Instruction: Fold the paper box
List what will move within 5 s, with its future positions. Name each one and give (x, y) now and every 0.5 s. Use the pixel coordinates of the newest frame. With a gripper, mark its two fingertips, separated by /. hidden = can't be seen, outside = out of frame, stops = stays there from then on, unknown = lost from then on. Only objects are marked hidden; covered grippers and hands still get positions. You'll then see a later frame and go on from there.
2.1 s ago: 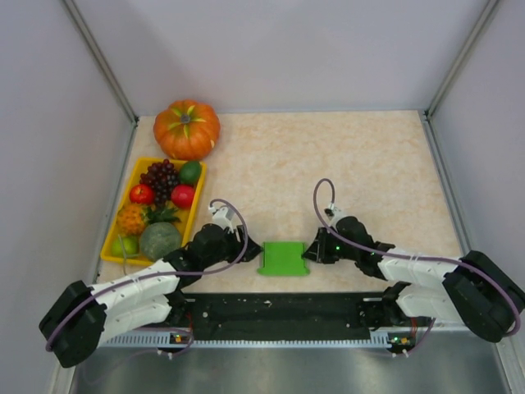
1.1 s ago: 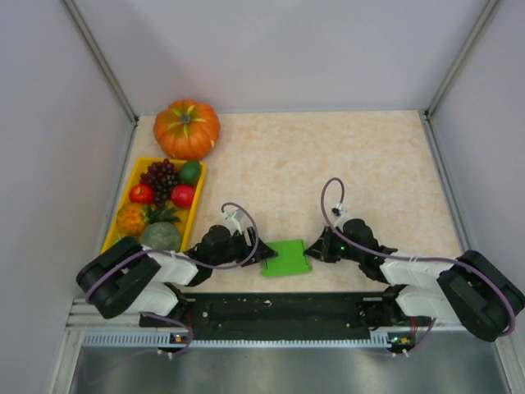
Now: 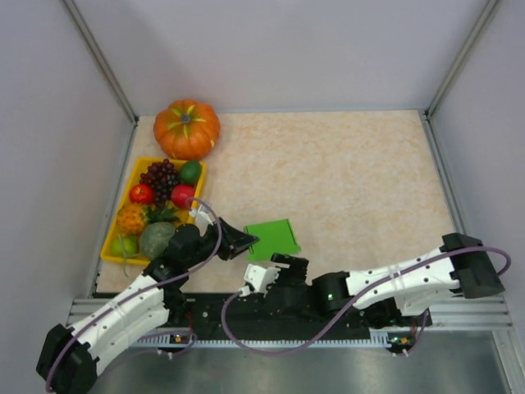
green paper box: (272, 240) (272, 250) (278, 250) (284, 256) (288, 258) (287, 260) stops
robot's left gripper: (255, 242)/(257, 239) (257, 252)/(259, 247) (245, 242)/(253, 234) (231, 235)/(240, 236) (253, 236)/(259, 240) (264, 238)/(268, 243) (268, 241)/(271, 244) (266, 239)/(270, 242) (265, 240)/(268, 243) (267, 243)/(267, 244) (265, 235)/(265, 235)
robot's right gripper: (276, 278)/(284, 255) (279, 256)/(284, 243) (285, 255)/(287, 248) (293, 263)/(295, 256) (293, 265)/(296, 258) (290, 267)/(292, 260) (290, 267)/(292, 260) (289, 267)/(292, 260) (289, 266)/(291, 260) (289, 267)/(291, 260) (284, 259)/(287, 253)

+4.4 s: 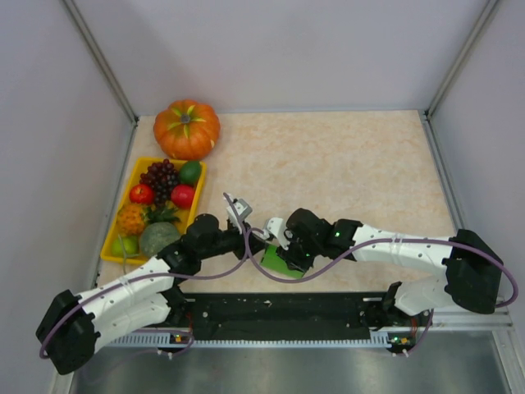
robot's left gripper: (266, 243)/(267, 244) (266, 237)/(266, 237) (262, 234)/(262, 234) (258, 240)/(258, 240) (260, 244)/(260, 244) stops
robot's right gripper: (289, 267)/(291, 260) (285, 260)/(288, 254) (281, 256)/(284, 251) (280, 259)/(284, 253) (283, 254)/(294, 240) (311, 255)/(317, 252) (315, 262)/(321, 259) (309, 256)/(313, 253) (310, 253)/(310, 253) stops

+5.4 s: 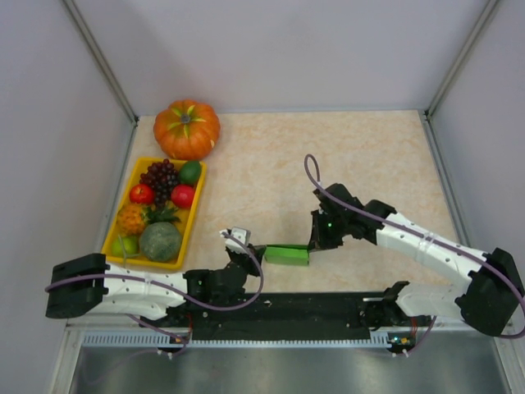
green paper box: (287, 254) (287, 255) (286, 255) (287, 254) (291, 255) (292, 255) (293, 255) (293, 255) (293, 255) (295, 256) (298, 255)
robot's left gripper: (264, 247)/(264, 247) (266, 248)/(266, 248) (264, 247)/(264, 247) (265, 248)/(265, 248) (268, 250)/(268, 250) (270, 251)/(270, 251) (271, 251)/(271, 251) (271, 251)/(271, 251) (271, 251)/(271, 251) (273, 253)/(273, 253) (276, 254)/(276, 254)
robot's right gripper: (308, 249)/(308, 249) (309, 251)/(310, 251) (305, 249)/(305, 249) (307, 250)/(308, 250) (312, 250)/(312, 250) (315, 251)/(315, 251) (313, 250)/(318, 250) (312, 251)/(315, 251) (313, 250)/(314, 250) (318, 249)/(318, 249) (321, 248)/(321, 248)

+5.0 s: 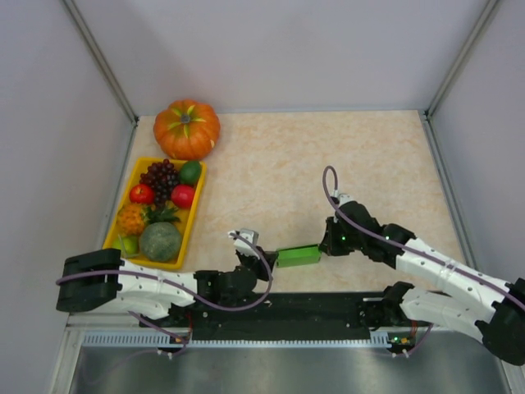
robot's right gripper: (321, 248)/(321, 248) (328, 248)/(331, 248) (331, 248)/(339, 248) (324, 247)/(332, 246) (327, 245)/(328, 245) (321, 241)/(321, 241) (323, 246)/(339, 247) (320, 231)/(340, 244) (316, 240)/(327, 255) (315, 239)/(321, 252) (315, 238)/(323, 254)

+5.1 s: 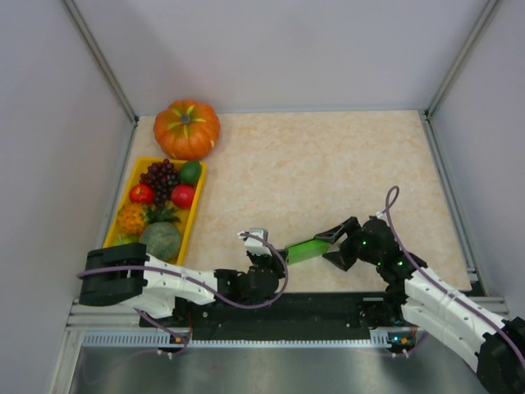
green paper box: (308, 250) (307, 248) (305, 245) (306, 245) (306, 244) (306, 245) (308, 241) (308, 243) (312, 257) stops
robot's left gripper: (285, 251)/(285, 251) (286, 253)/(286, 253) (266, 266)/(288, 272) (268, 248)/(285, 247) (275, 255)/(289, 255) (277, 246)/(289, 244) (287, 246)/(290, 245) (287, 246)/(289, 245) (270, 267)/(278, 269) (259, 256)/(272, 260) (272, 266)/(287, 266)
robot's right gripper: (316, 236)/(324, 253) (318, 240)/(320, 246) (319, 240)/(320, 244) (318, 239)/(319, 243) (318, 240)/(319, 243) (318, 240)/(319, 243) (320, 239)/(321, 242) (322, 241)/(325, 244) (330, 251)/(342, 259) (328, 258)/(347, 265) (326, 253)/(341, 256)

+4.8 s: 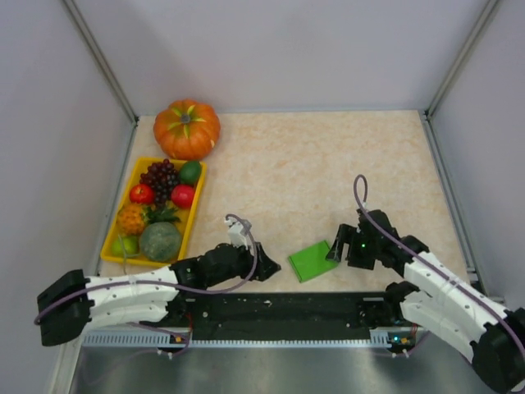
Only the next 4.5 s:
green paper box: (313, 261) (307, 257) (304, 256) (306, 251) (302, 239) (338, 225) (375, 219) (402, 219) (422, 220) hidden
robot's left gripper: (265, 264)/(279, 266) (287, 250)/(296, 248) (264, 228)/(275, 226) (205, 226)/(217, 227) (203, 236)/(215, 237) (209, 238)/(220, 240) (215, 235)/(226, 239) (229, 237)/(237, 243) (233, 243)/(240, 252) (226, 244)/(232, 254)
robot's right gripper: (327, 257)/(347, 263) (319, 255)/(329, 258) (300, 253)/(320, 247) (300, 267)/(313, 254) (299, 254)/(310, 240) (328, 219)/(344, 215) (357, 216)/(373, 215) (392, 217)/(407, 214) (414, 221)/(429, 218) (406, 208)/(427, 205)

